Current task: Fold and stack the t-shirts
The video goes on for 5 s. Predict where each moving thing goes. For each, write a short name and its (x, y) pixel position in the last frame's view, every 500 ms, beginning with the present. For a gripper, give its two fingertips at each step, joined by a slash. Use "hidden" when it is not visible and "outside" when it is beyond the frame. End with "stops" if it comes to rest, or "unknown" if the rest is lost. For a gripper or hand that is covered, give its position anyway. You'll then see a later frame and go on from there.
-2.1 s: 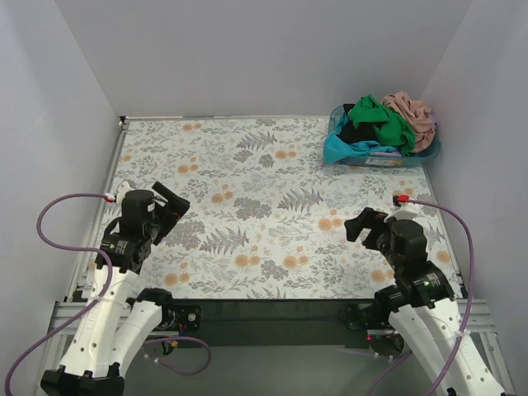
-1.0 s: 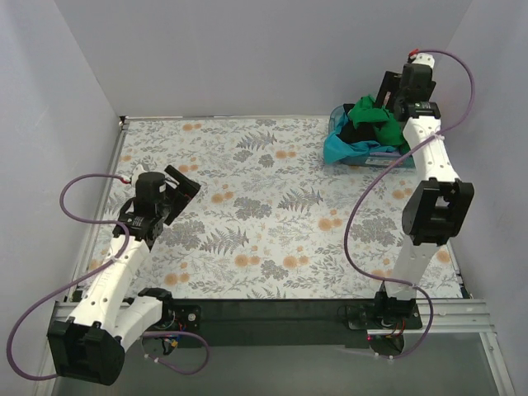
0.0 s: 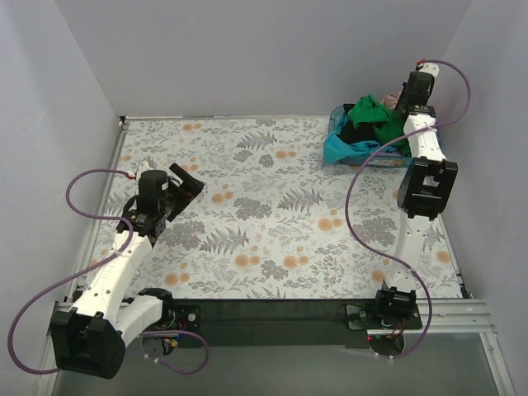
pink printed t-shirt: (412, 120) (386, 101) (277, 95) (279, 236) (279, 240) (279, 240) (279, 240) (284, 228) (288, 202) (281, 195) (265, 220)
robot's left gripper: (192, 205)/(195, 177) (190, 204)/(191, 176) (178, 211)/(176, 181) (184, 231)/(182, 202) (220, 271)/(226, 242) (222, 294)/(235, 268) (230, 292)/(235, 285) (237, 239)/(237, 239) (178, 156)/(178, 156) (74, 126)/(74, 126) (155, 125)/(155, 125)
robot's right gripper: (409, 103)/(409, 103) (397, 39)/(397, 39) (318, 31)/(318, 31) (323, 212)/(350, 213) (316, 251)/(343, 250) (320, 256)/(344, 256) (331, 260)/(342, 260) (338, 239)/(338, 239) (385, 149)/(385, 149) (442, 120)/(442, 120) (304, 92)/(304, 92)

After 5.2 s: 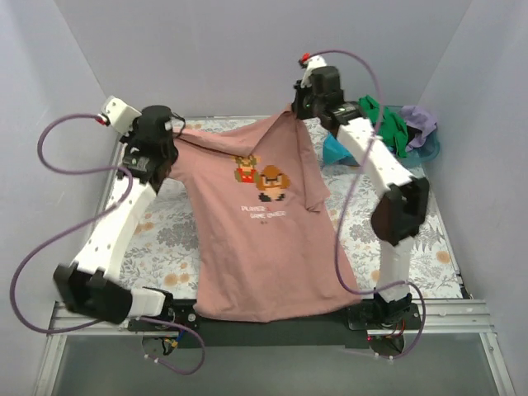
pink printed t-shirt: (260, 227) (249, 210) (249, 210) (248, 210) (246, 211) (245, 209) (242, 209) (242, 209) (242, 208) (243, 208) (251, 207)
robot's left gripper: (146, 126)/(146, 125) (158, 170)/(156, 143) (209, 214)/(214, 188) (207, 236)/(211, 210) (202, 238)/(206, 212) (202, 238)/(206, 212) (202, 239)/(207, 213) (203, 214)/(207, 186) (198, 165)/(202, 141) (170, 190)/(168, 166) (206, 233)/(205, 207)
robot's right gripper: (291, 106)/(293, 106) (282, 143)/(308, 137) (298, 252)/(323, 246) (284, 198)/(306, 193) (288, 187)/(299, 183) (300, 168)/(301, 168) (320, 119)/(324, 118) (292, 140)/(318, 132) (283, 234)/(308, 227) (295, 219)/(320, 215) (277, 170)/(299, 164)

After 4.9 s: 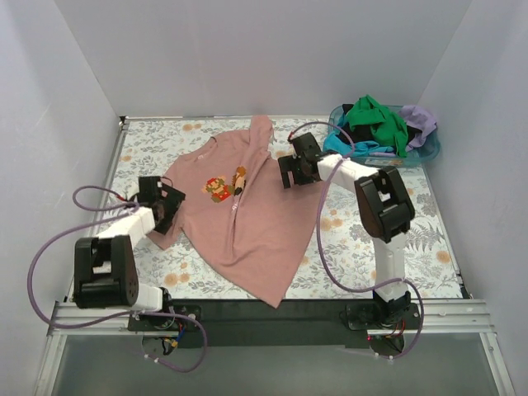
pink printed t-shirt: (244, 207) (259, 208) (255, 210) (250, 204) (244, 198) (238, 193) (235, 193) (235, 193) (238, 194) (244, 195) (244, 196)
robot's left gripper: (181, 224)/(178, 199) (208, 259)/(208, 231) (210, 191)/(215, 163) (219, 160)/(227, 138) (209, 152)/(215, 130) (180, 150)/(183, 127) (169, 152)/(169, 128) (159, 189)/(157, 161) (181, 245)/(177, 217) (190, 258)/(189, 230) (174, 258)/(169, 231)
robot's right gripper: (286, 185)/(309, 180) (278, 166)/(300, 158) (290, 169)/(316, 164) (284, 167)/(307, 164) (292, 159)/(315, 158) (292, 143)/(314, 142) (292, 141)/(314, 140) (293, 158)/(318, 154) (299, 226)/(324, 225) (312, 221)/(337, 226) (314, 224)/(339, 227)

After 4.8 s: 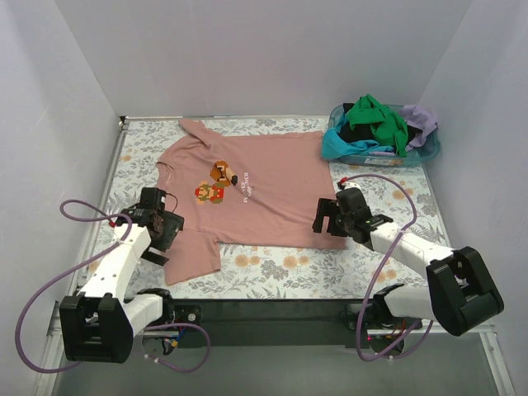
pink printed t-shirt: (244, 196) (244, 196) (245, 190) (247, 181) (246, 184) (246, 185) (246, 188) (245, 191) (246, 204) (246, 207) (242, 189)
robot's left gripper: (175, 256)/(171, 229) (173, 277)/(167, 251) (181, 265)/(176, 241) (185, 236)/(183, 213) (176, 251)/(172, 226) (179, 234)/(179, 234) (177, 241)/(177, 241) (171, 244)/(171, 244) (165, 253)/(165, 253) (172, 248)/(172, 248) (126, 169)/(126, 169)
robot's right gripper: (314, 225)/(339, 228) (316, 221)/(341, 223) (314, 222)/(338, 224) (308, 195)/(332, 198) (321, 207)/(346, 210) (327, 223)/(352, 227) (334, 220)/(337, 221) (344, 234)/(344, 234) (344, 258)/(344, 258) (345, 256)/(345, 256) (361, 172)/(361, 172)

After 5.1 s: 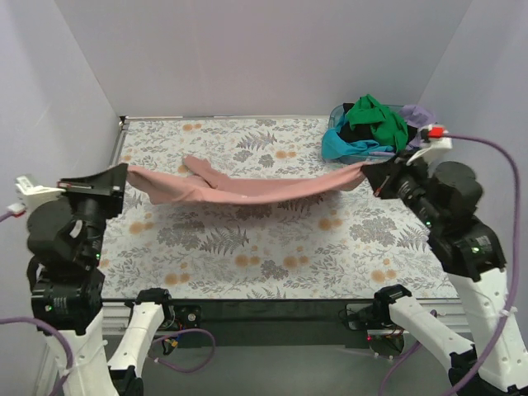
pink printed t-shirt: (242, 185) (213, 216) (229, 216) (245, 212) (246, 207) (248, 214) (251, 219) (252, 222) (252, 223) (250, 210) (247, 205)
robot's left gripper: (119, 162)/(119, 162) outside (126, 69)/(126, 69) (182, 139)/(182, 139) (183, 136)/(183, 136) (179, 153)/(179, 153) (175, 183)/(175, 183) (180, 215)/(180, 215) (183, 223)/(183, 223) (175, 145)/(175, 145) (178, 116)/(178, 116)
robot's right gripper: (365, 165)/(365, 165) (448, 134)/(448, 134) (359, 126)/(359, 126) (324, 151)/(324, 151) (326, 135)/(326, 135) (335, 138)/(335, 138) (341, 147)/(341, 147) (341, 156)/(341, 156) (340, 163)/(340, 163) (334, 129)/(334, 129) (332, 130)/(332, 130)

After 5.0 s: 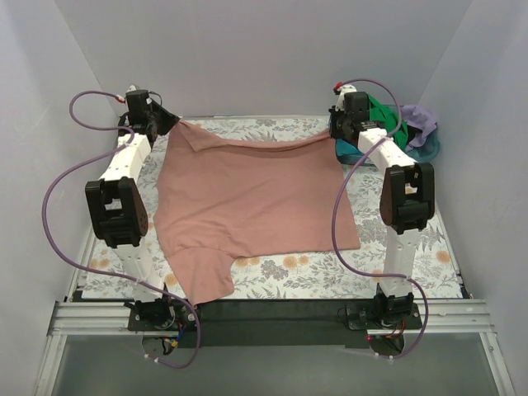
pink printed t-shirt: (247, 205) (248, 214) (250, 219) (250, 222) stops
robot's left gripper: (178, 116)/(178, 116) (172, 147)/(172, 147) (175, 175)/(175, 175) (178, 194)/(178, 194) (180, 195)/(180, 195) (183, 187)/(183, 187) (189, 180)/(189, 180) (189, 180)/(189, 180) (188, 183)/(188, 183) (186, 198)/(186, 198) (186, 220)/(186, 220)
robot's right gripper: (332, 130)/(332, 130) (335, 140)/(335, 140) (337, 156)/(337, 156) (338, 167)/(338, 167) (334, 174)/(350, 173) (253, 201)/(268, 191) (198, 213)/(210, 202) (198, 211)/(208, 203) (204, 206)/(204, 206) (209, 210)/(209, 210) (216, 218)/(216, 217)

